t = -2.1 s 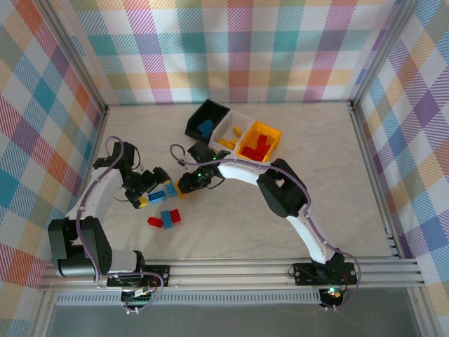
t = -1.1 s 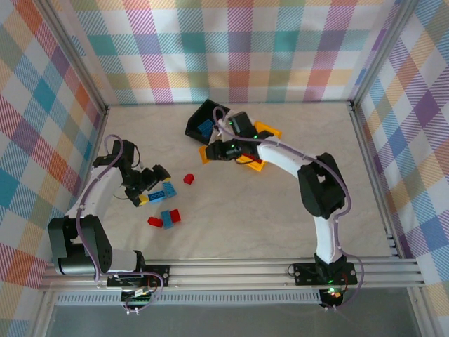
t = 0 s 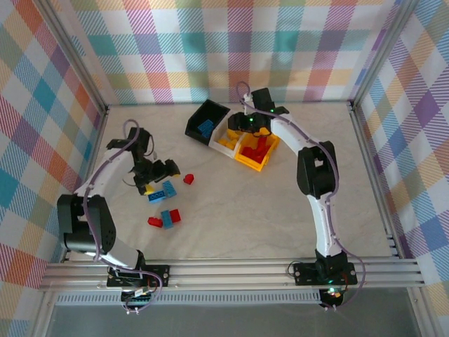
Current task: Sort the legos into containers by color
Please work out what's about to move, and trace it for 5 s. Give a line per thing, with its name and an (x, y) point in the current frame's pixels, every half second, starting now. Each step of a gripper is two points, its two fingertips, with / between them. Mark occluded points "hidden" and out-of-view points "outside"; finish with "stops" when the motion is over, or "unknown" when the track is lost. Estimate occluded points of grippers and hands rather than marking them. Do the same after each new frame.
small red lego brick: (189, 179) (189, 179) (189, 179) (189, 179) (188, 179) hidden (209, 154) hidden hidden hidden (252, 145)
robot's left gripper: (155, 190)/(176, 177) (156, 182)/(176, 168) (150, 197)/(170, 181) (150, 198)/(170, 182) (144, 201)/(166, 186) (142, 201)/(163, 186) (143, 200)/(164, 185) (153, 199)/(175, 186) (151, 201)/(173, 188) stops
robot's right gripper: (229, 126)/(237, 127) (206, 168)/(215, 158) (194, 190)/(199, 176) (186, 185)/(192, 172) (186, 181)/(189, 173) (186, 180)/(189, 174) (206, 157)/(210, 152) (247, 139)/(253, 136) (248, 142)/(254, 140) (247, 141)/(254, 138) (245, 136)/(255, 131)

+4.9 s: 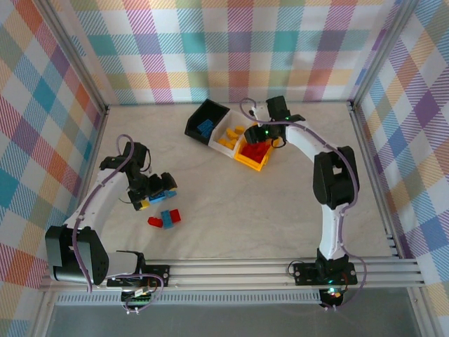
long red lego brick: (155, 222) (155, 222) (155, 222) (155, 222) (155, 222) (156, 222) (190, 192) (225, 162) (259, 133) (264, 137) (267, 140)
robot's left gripper: (150, 204)/(172, 190) (147, 205)/(169, 190) (146, 230)/(164, 209) (149, 234)/(158, 215) (148, 229)/(155, 215) (151, 224)/(154, 219) (157, 181)/(161, 176) (225, 137)/(229, 134) (257, 129)/(262, 126) (253, 133)/(263, 127) (167, 154)/(179, 144)
robot's right gripper: (247, 137)/(256, 133) (211, 169)/(218, 160) (193, 207)/(198, 197) (197, 210)/(202, 201) (196, 207)/(202, 197) (197, 206)/(203, 196) (219, 170)/(229, 163) (246, 164)/(257, 161) (259, 171)/(272, 168) (253, 176)/(267, 172) (208, 220)/(211, 203)

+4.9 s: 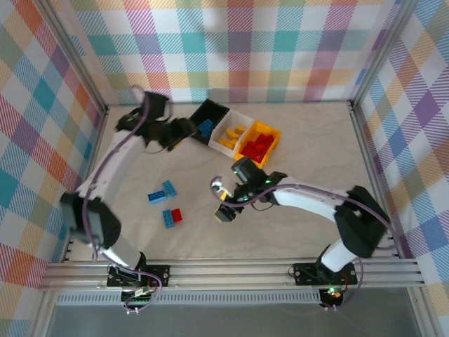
square red lego brick: (176, 215) (176, 215) (176, 215) (177, 216) (177, 213) (188, 194) (227, 151) (243, 140) hidden hidden hidden
yellow bin: (257, 145) (257, 145) (257, 145) (257, 145) (257, 145) (257, 145) (257, 144) (259, 141) (263, 136) stops
robot's left gripper: (183, 143)/(195, 133) (148, 191)/(161, 177) (147, 197)/(161, 183) (146, 199)/(160, 185) (146, 199)/(160, 185) (144, 195)/(159, 181) (148, 193)/(164, 179) (151, 200)/(168, 187) (152, 202)/(170, 191) (150, 207)/(170, 196) (150, 218)/(171, 210)
robot's right gripper: (216, 214)/(222, 200) (188, 220)/(183, 202) (183, 228)/(178, 210) (179, 225)/(176, 211) (177, 223)/(175, 213) (186, 201)/(186, 191) (234, 152)/(239, 143) (241, 137)/(247, 130) (248, 137)/(255, 130) (251, 140)/(262, 130) (245, 129)/(258, 119)

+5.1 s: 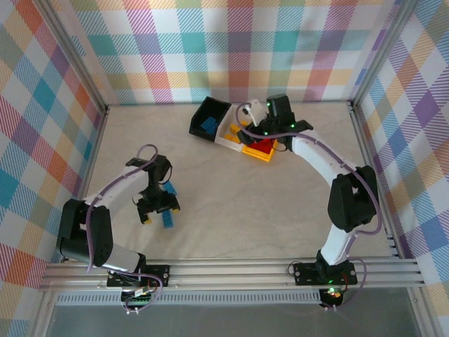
blue lego brick: (167, 219) (168, 219) (169, 218) (168, 218) (175, 201) (187, 173) (220, 138) (227, 121) (223, 119) (219, 116) (216, 114)
robot's left gripper: (152, 221)/(173, 213) (158, 225)/(177, 218) (165, 222)/(175, 219) (165, 221)/(172, 218) (174, 205)/(180, 203) (186, 176)/(193, 173) (220, 140)/(226, 137) (227, 124)/(232, 120) (211, 115)/(217, 110) (206, 120)/(216, 110) (163, 148)/(179, 137)
robot's right gripper: (239, 133)/(251, 123) (235, 148)/(247, 138) (237, 151)/(249, 142) (237, 154)/(250, 146) (237, 153)/(250, 145) (239, 156)/(252, 150) (250, 155)/(265, 149) (262, 170)/(278, 166) (262, 171)/(278, 169) (255, 173)/(271, 169) (209, 194)/(219, 181)

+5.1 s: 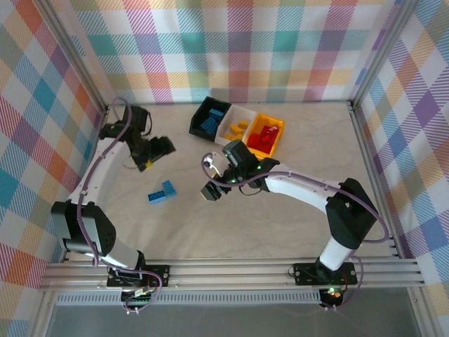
light blue lego brick: (156, 197) (156, 197) (156, 197) (157, 197) (157, 197) (159, 197) (162, 195) (166, 193) (166, 192) (165, 189) (174, 161)
blue lego brick: (169, 189) (169, 189) (169, 189) (170, 189) (171, 189) (172, 189) (177, 188) (182, 187) stops
robot's left gripper: (152, 164)/(170, 153) (142, 196)/(158, 182) (141, 202)/(154, 186) (143, 204)/(156, 189) (145, 204)/(159, 191) (154, 201)/(170, 191) (165, 199)/(181, 190) (164, 199)/(179, 192) (159, 198)/(175, 191) (161, 194)/(173, 189) (167, 168)/(178, 161)
robot's right gripper: (203, 191)/(213, 178) (192, 177)/(203, 165) (200, 187)/(211, 175) (200, 189)/(212, 177) (199, 190)/(212, 177) (203, 193)/(216, 180) (194, 191)/(207, 178) (189, 187)/(201, 174) (192, 191)/(204, 178) (195, 191)/(207, 178) (204, 185)/(217, 172)

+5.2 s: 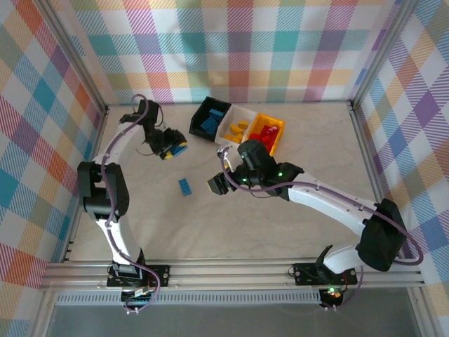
light blue lego brick: (177, 149) (207, 124) (210, 121) stops
robot's left gripper: (175, 154)/(184, 146) (206, 125)/(214, 117) (211, 122)/(221, 110) (208, 123)/(221, 110) (159, 153)/(180, 140) (131, 179)/(154, 165) (128, 184)/(152, 170) (136, 191)/(160, 177) (159, 201)/(183, 191) (167, 204)/(190, 195) (178, 192)/(199, 184)
robot's right gripper: (209, 182)/(223, 170) (222, 190)/(237, 178) (230, 192)/(245, 180) (229, 192)/(244, 181) (201, 197)/(215, 186) (172, 205)/(185, 193) (174, 200)/(188, 188) (182, 202)/(196, 190) (204, 197)/(219, 185) (212, 199)/(228, 187) (217, 200)/(233, 189)

